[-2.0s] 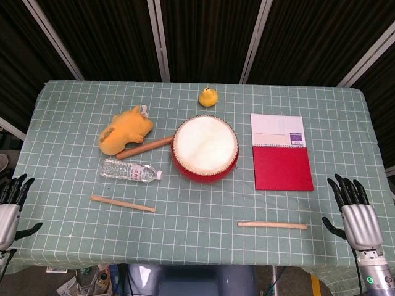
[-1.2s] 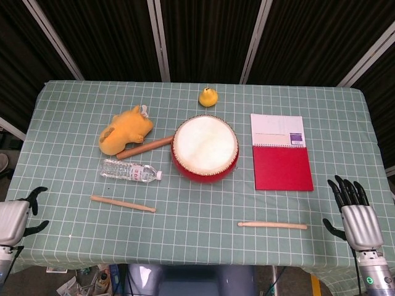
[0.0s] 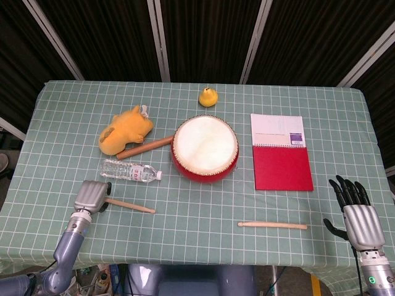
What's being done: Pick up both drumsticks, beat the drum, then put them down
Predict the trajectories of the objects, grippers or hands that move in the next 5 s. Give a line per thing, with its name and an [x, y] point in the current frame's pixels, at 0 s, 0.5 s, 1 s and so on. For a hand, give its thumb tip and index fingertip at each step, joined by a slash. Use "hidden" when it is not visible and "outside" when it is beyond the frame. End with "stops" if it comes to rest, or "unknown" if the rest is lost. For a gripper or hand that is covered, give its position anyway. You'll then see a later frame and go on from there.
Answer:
light wooden drumstick: [123, 204] [125, 205] [114, 187] [102, 181] [100, 180] [99, 180] [99, 180] [99, 180] [101, 176] [109, 158] [121, 130]
light wooden drumstick: [272, 225] [272, 225] [272, 225] [272, 225] [272, 225] [272, 225] [273, 224] [273, 223] [278, 211] [284, 181] [275, 152]
left robot hand: [107, 202]/[109, 194] [110, 203]/[111, 198] [97, 191]/[96, 184] [85, 185]/[84, 179] [83, 183]/[81, 177] [83, 183]/[81, 177] [83, 183]/[81, 177] [83, 183]/[81, 177] [84, 179]/[83, 173] [90, 161]/[89, 155] [102, 133]/[100, 126]
right robot hand: [325, 220]/[330, 180] [325, 219]/[331, 179] [320, 217]/[323, 181] [292, 232]/[294, 219] [282, 231]/[283, 224] [285, 229]/[285, 222] [288, 227]/[288, 221] [290, 226]/[289, 220] [295, 215]/[296, 209] [303, 189]/[304, 182] [296, 160]/[297, 154]

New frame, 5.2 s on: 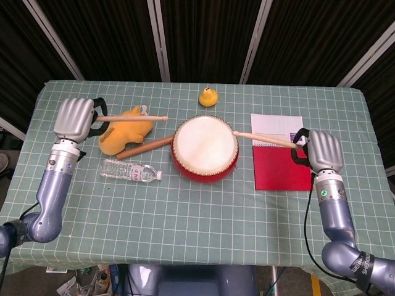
light wooden drumstick: [126, 118] [128, 115] [124, 118] [132, 120] [155, 122] [163, 132] [163, 134] [155, 104] [138, 94] [132, 98] [145, 104]
light wooden drumstick: [272, 141] [257, 136] [252, 142] [265, 138] [283, 133] [296, 135] [304, 136] [284, 130] [257, 138] [249, 143] [267, 137]
left robot hand: [107, 121]/[105, 115] [109, 118]/[107, 111] [105, 120]/[104, 113] [112, 122]/[111, 115] [135, 123]/[135, 117] [145, 132]/[146, 126] [147, 135]/[148, 129] [137, 106]/[136, 99] [120, 97]/[118, 90] [114, 100]/[113, 94] [126, 105]/[126, 99]
right robot hand: [293, 149]/[294, 142] [277, 144]/[279, 137] [273, 147]/[273, 141] [285, 142]/[286, 136] [303, 139]/[304, 132] [316, 142]/[317, 135] [323, 144]/[324, 137] [303, 137]/[305, 130] [276, 144]/[277, 137] [269, 149]/[270, 142] [287, 144]/[288, 137]

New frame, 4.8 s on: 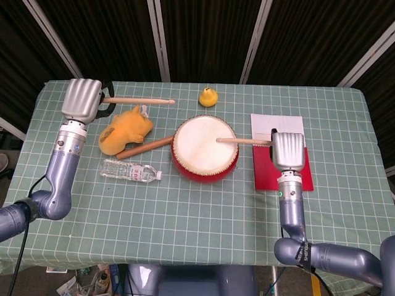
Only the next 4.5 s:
light wooden drumstick: [131, 101] [159, 111] [173, 131] [167, 149] [169, 160] [152, 188] [153, 199] [155, 202] [151, 200] [151, 200]
light wooden drumstick: [252, 142] [281, 135] [300, 138] [306, 146] [300, 168] [290, 205] [288, 214] [290, 215] [295, 221] [295, 224]
left robot hand: [113, 103]/[112, 97] [140, 112]/[141, 105] [157, 130]/[158, 124] [152, 145]/[153, 140] [149, 158]/[150, 152] [134, 189]/[134, 182] [137, 200]/[137, 195] [138, 203]/[139, 195] [122, 200]/[126, 181] [112, 198]/[116, 168]
right robot hand: [272, 147]/[273, 140] [300, 143]/[302, 137] [319, 147]/[321, 140] [324, 155]/[326, 148] [318, 176]/[320, 169] [309, 208]/[308, 202] [307, 217]/[307, 211] [309, 219]/[309, 210] [317, 227]/[313, 204] [317, 220]/[314, 192]

